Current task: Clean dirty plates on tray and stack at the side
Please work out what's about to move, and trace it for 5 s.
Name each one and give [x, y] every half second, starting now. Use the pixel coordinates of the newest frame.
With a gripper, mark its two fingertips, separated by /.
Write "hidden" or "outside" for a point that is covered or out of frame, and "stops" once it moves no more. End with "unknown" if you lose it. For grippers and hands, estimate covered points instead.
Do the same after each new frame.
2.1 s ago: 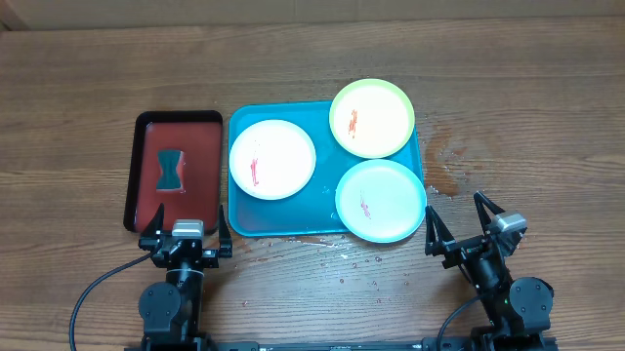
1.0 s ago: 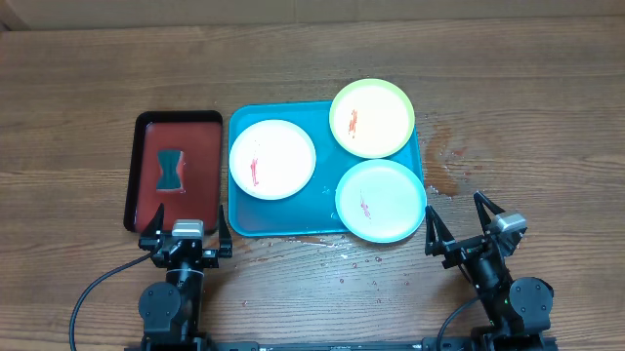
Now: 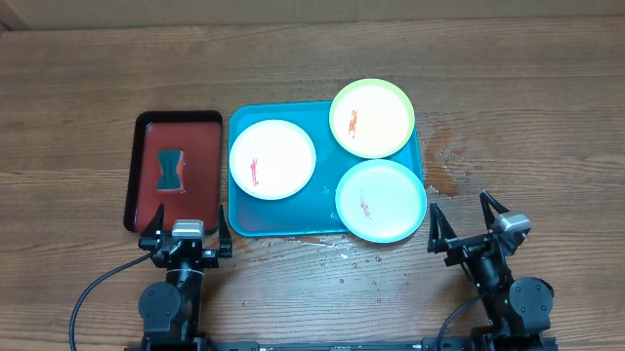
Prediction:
robot's left gripper: [165, 206]/[219, 207] [166, 205]/[221, 207] [170, 212]/[225, 215] [167, 211]/[226, 220] [182, 209]/[237, 215] [202, 205]/[251, 207] [166, 179]/[218, 168] [123, 166]/[182, 148] [125, 159]/[184, 142] [125, 154]/[183, 137] [130, 169]/[170, 159]
robot's right gripper: [434, 203]/[480, 193] [435, 202]/[482, 193] [434, 203]/[481, 192] [441, 200]/[492, 186] [437, 188]/[487, 176] [413, 162]/[452, 157] [377, 132]/[407, 138] [318, 134]/[343, 136] [314, 152]/[327, 154] [318, 155]/[322, 155] [319, 156]/[319, 156]

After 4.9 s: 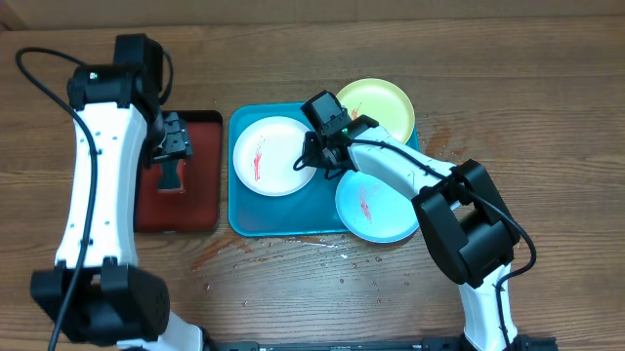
green and red sponge: [170, 171] [170, 171] [170, 171] [172, 171] [178, 156] [221, 128] [247, 155] [267, 166] [272, 168] [249, 160] [262, 179]
robot's left gripper: [134, 165]/[176, 156] [144, 168]/[162, 163] [159, 175]/[174, 173] [170, 170]/[171, 170] [176, 150]/[176, 150] [224, 122]/[224, 122] [248, 151]/[248, 151] [255, 168]/[255, 168] [269, 164]/[269, 164] [242, 155]/[242, 155] [266, 175]/[266, 175]
robot's right gripper: [319, 156]/[319, 156] [319, 156]/[320, 156] [319, 156]/[321, 156] [319, 156]/[320, 156] [319, 160]/[319, 160] [319, 164]/[319, 164] [318, 170]/[318, 170] stops

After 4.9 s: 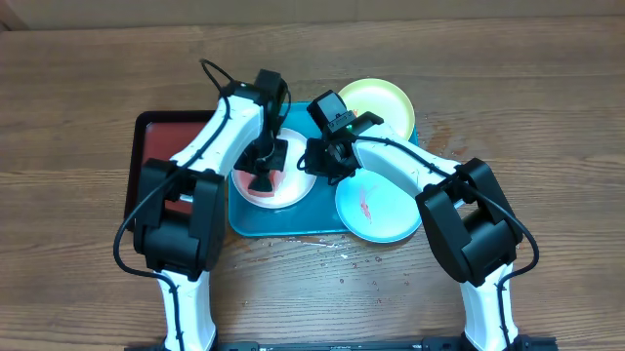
white plate: [274, 168] [274, 167] [274, 167] [274, 166] [274, 166] [274, 166] [274, 166] [284, 166] [302, 159] [304, 124] [303, 100]
green and red sponge: [263, 178] [261, 181] [260, 183] [264, 161] [254, 174] [265, 153] [248, 123] [227, 116] [216, 121] [218, 127] [219, 128]
robot's left gripper: [263, 174]/[263, 174] [264, 150]/[265, 150] [257, 170]/[258, 170] [274, 154]/[274, 154] [254, 172]/[254, 172] [279, 146]/[279, 147] [241, 126]/[241, 126] [220, 108]/[221, 108] [212, 113]/[212, 113] [216, 121]/[217, 121] [217, 121]/[217, 120]
robot's right gripper: [318, 169]/[318, 169] [318, 169]/[318, 169] [318, 169]/[318, 169] [317, 168]/[318, 168] [317, 168]/[317, 168] [317, 168]/[317, 168] [317, 168]/[317, 168] [328, 168]/[328, 168] [346, 150]/[347, 150] [348, 129]/[348, 129] [344, 115]/[344, 115]

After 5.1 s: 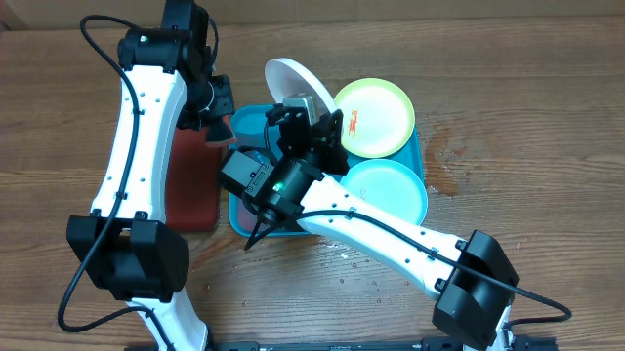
white plate: [303, 97] [293, 126] [291, 160] [277, 174] [277, 172] [276, 167] [278, 164] [278, 162] [280, 163] [283, 169] [294, 157]
green and red sponge: [219, 128] [220, 128] [221, 127] [222, 127] [227, 128] [242, 140] [256, 160] [256, 158] [254, 134] [245, 109] [237, 106]
robot's left gripper: [217, 120]/[217, 120] [217, 120]/[217, 120] [217, 120]/[217, 120] [219, 119]/[219, 119] [219, 119]/[219, 119] [245, 129]/[245, 129] [253, 162]/[254, 162] [256, 145]/[256, 145] [258, 155]/[259, 155] [284, 142]/[285, 142] [225, 104]/[225, 104]
robot's right gripper: [344, 116]/[344, 116] [340, 143]/[340, 143] [327, 179]/[329, 180] [311, 156]/[329, 155] [314, 167]/[315, 167] [322, 169]/[322, 169] [322, 169]/[322, 169] [323, 169]/[323, 169] [324, 169]/[324, 169] [325, 170]/[325, 170] [339, 157]/[339, 157]

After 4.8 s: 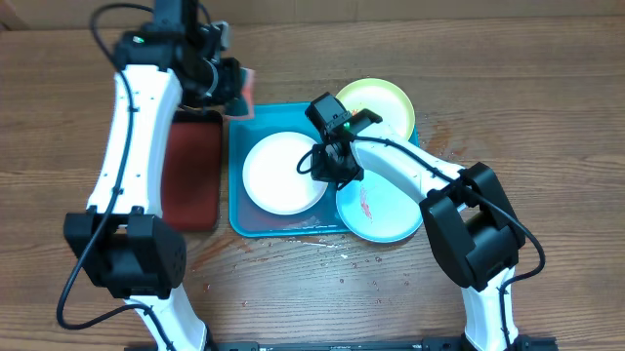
white plate: [285, 173] [308, 132] [329, 97] [336, 83] [366, 84] [468, 84] [482, 144] [476, 149] stops
light blue plate: [381, 200] [381, 200] [381, 200] [381, 200] [381, 200] [381, 200] [381, 200] [381, 200] [381, 200] [381, 200] [355, 190]
green and red sponge: [239, 95] [234, 123] [231, 145] [241, 143] [245, 143] [246, 144] [255, 142] stops
robot's left gripper: [237, 94]/[237, 94] [223, 119]/[224, 119] [229, 139]/[229, 139] [242, 135]/[242, 135] [243, 136]/[243, 136] [244, 138]/[245, 138] [253, 135]/[253, 135] stops
robot's right gripper: [330, 175]/[330, 175] [369, 110]/[369, 110] [375, 112]/[375, 112] [382, 106]/[382, 106] [416, 99]/[416, 99] [510, 113]/[510, 113] [515, 171]/[515, 171] [495, 187]/[505, 196] [443, 177]/[460, 187] [417, 205]/[428, 209] [422, 209]/[422, 209]

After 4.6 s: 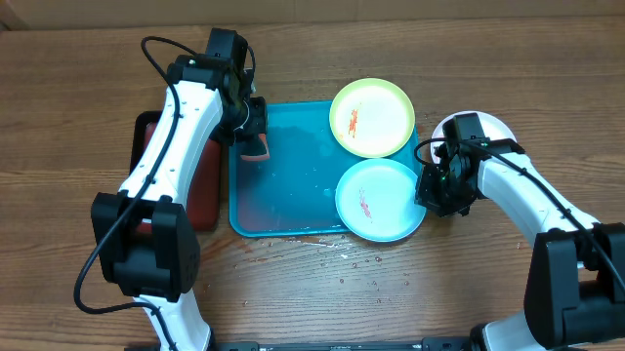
light blue plate: [381, 200] [349, 187] [317, 175] [298, 170] [290, 170] [287, 169] [287, 168] [293, 174] [296, 178] stops
robot's right gripper: [417, 203]/[426, 206] [420, 210]/[420, 210] [360, 192]/[360, 192] [342, 185]/[342, 185] [328, 175]/[335, 177] [319, 160]/[330, 160] [332, 174]/[332, 174] [327, 165]/[340, 168] [339, 175]/[349, 176] [340, 185]/[345, 186] [341, 193]/[341, 193]

